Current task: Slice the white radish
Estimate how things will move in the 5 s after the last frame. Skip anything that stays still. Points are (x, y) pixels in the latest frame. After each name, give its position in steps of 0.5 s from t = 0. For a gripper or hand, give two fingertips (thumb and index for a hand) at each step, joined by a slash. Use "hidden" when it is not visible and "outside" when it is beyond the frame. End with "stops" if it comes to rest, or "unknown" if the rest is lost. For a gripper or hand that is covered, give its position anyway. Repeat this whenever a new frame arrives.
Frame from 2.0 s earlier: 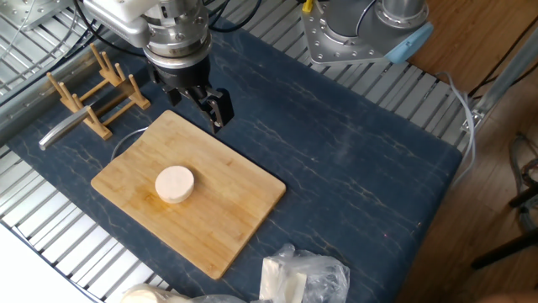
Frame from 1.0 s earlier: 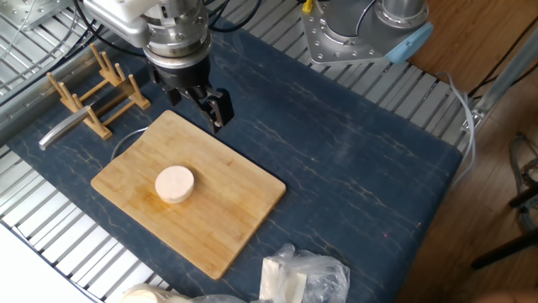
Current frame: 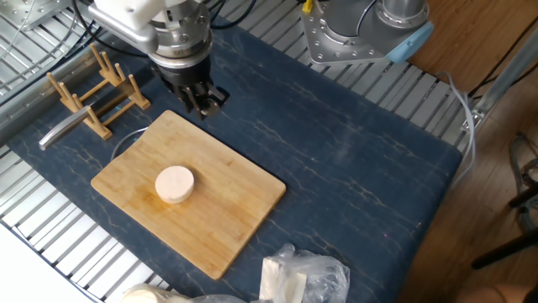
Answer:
gripper: (199, 110)/(198, 110) (200, 109)/(199, 109) (201, 109)/(201, 109) (202, 109)/(201, 108) (207, 110)/(206, 109) (210, 111)/(210, 111) (212, 112)/(211, 112) (211, 114)/(211, 114) (206, 113)/(205, 112) (190, 109)/(189, 109) (154, 98)/(154, 98)

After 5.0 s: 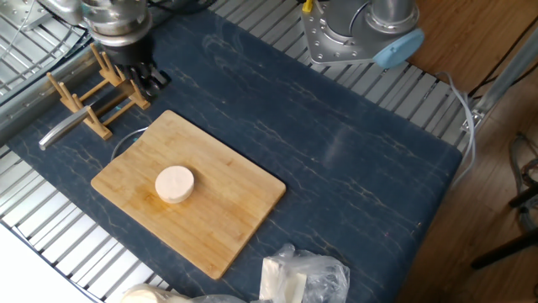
gripper: (152, 97)/(152, 97) (149, 93)/(149, 92) (131, 85)/(130, 85) (113, 84)/(112, 83) (110, 79)/(110, 79) (112, 83)/(106, 78) (114, 87)/(102, 77) (114, 87)/(102, 77) (114, 90)/(102, 80) (115, 95)/(104, 84) (116, 98)/(105, 88)

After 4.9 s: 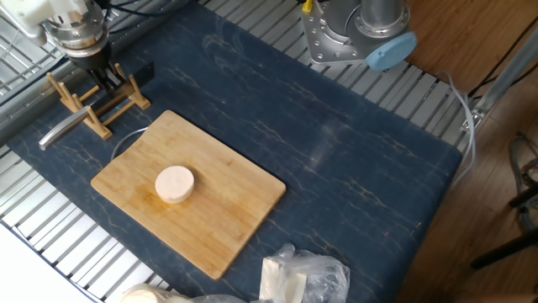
steel cleaver: (99, 104) (99, 104) (99, 104) (99, 104) (99, 104) (96, 101) (94, 96) (93, 85) (91, 75) (100, 85) (109, 94)
human hand: outside outside outside outside (301, 218)/(303, 213) (294, 222)/(297, 217) (290, 225)/(295, 220) (290, 227)/(296, 222) (291, 229)/(297, 224) stops
gripper: (116, 97)/(104, 86) (117, 100)/(105, 89) (118, 101)/(107, 91) (119, 102)/(108, 92) (118, 101)/(109, 92) (112, 98)/(111, 97) (111, 95)/(111, 95) (108, 83)/(108, 83) (104, 64)/(104, 64) (116, 76)/(116, 75) (127, 87)/(126, 87)

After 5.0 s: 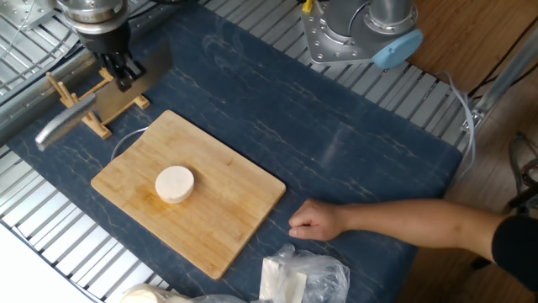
steel cleaver: (109, 94) (111, 102) (133, 135) (137, 150) (144, 163) (144, 171) (145, 178) (146, 183) (147, 189) stops
gripper: (127, 87)/(126, 86) (129, 94)/(129, 94) (149, 121)/(148, 120) (153, 138)/(153, 138) (161, 151)/(161, 151) (159, 159)/(159, 159) (161, 168)/(160, 168) (163, 177)/(162, 177) (163, 183)/(163, 182) stops

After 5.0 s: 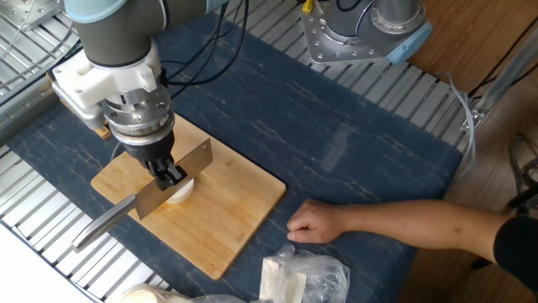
steel cleaver: (150, 192) (151, 192) (152, 192) (153, 192) (154, 190) (155, 188) (158, 182) (158, 183) (157, 186) stops
gripper: (165, 186)/(165, 185) (167, 185)/(167, 184) (168, 185)/(167, 184) (168, 185)/(167, 185) (168, 184)/(168, 184) (171, 180)/(170, 180) (173, 172)/(173, 172) (176, 174)/(176, 173) (174, 178)/(173, 178) stops

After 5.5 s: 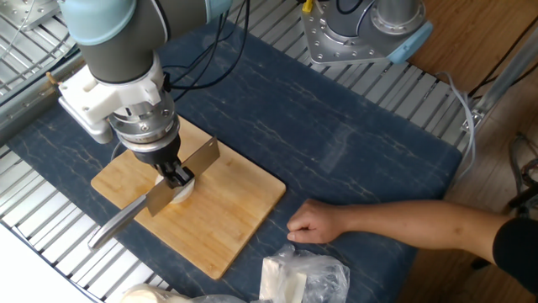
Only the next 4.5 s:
steel cleaver: (158, 191) (159, 193) (160, 196) (161, 197) (157, 195) (156, 191) (155, 185) (153, 183) stops
gripper: (172, 184)/(172, 183) (169, 185)/(168, 185) (168, 189)/(167, 189) (167, 194)/(167, 193) (172, 186)/(172, 186) (173, 182)/(173, 182) (171, 173)/(171, 173) (168, 168)/(168, 168) (167, 171)/(166, 170) (167, 173)/(167, 173)

